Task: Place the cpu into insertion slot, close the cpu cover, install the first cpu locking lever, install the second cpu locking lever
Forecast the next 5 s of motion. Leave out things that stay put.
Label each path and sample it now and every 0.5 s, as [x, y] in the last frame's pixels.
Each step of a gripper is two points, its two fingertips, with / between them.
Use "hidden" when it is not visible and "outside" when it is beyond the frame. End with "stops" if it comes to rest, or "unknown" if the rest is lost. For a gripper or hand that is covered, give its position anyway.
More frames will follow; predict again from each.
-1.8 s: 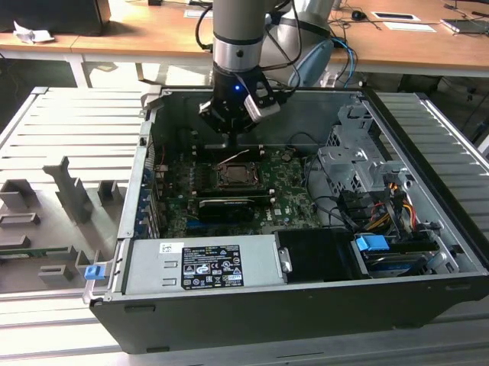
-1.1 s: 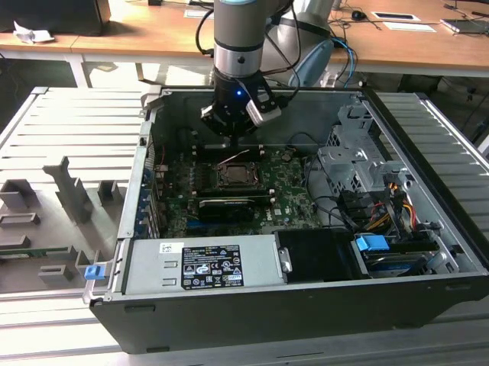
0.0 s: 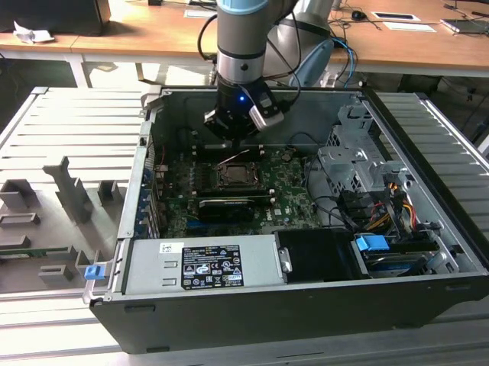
gripper: [234, 153]/[234, 153] [237, 155]/[237, 155] [240, 156]/[240, 156] [242, 158]/[242, 158] [242, 160]/[242, 160] [242, 161]/[242, 161] [242, 163]/[242, 163] [242, 162]/[242, 162] [243, 155]/[243, 155] stops

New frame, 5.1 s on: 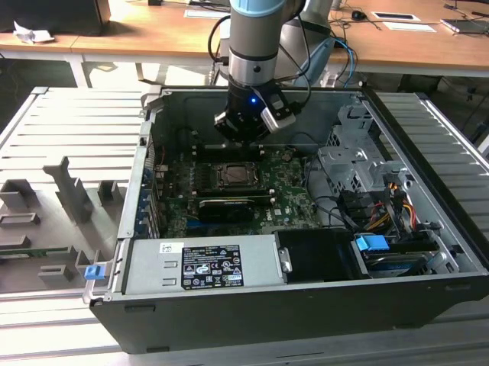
gripper: [244, 156]/[243, 156] [244, 156]/[243, 156] [244, 157]/[244, 157] [245, 145]/[245, 146] [246, 153]/[246, 153] [247, 164]/[247, 164] [248, 175]/[248, 175] [245, 181]/[245, 181] [234, 182]/[234, 182] [221, 186]/[221, 186] [221, 189]/[220, 189]

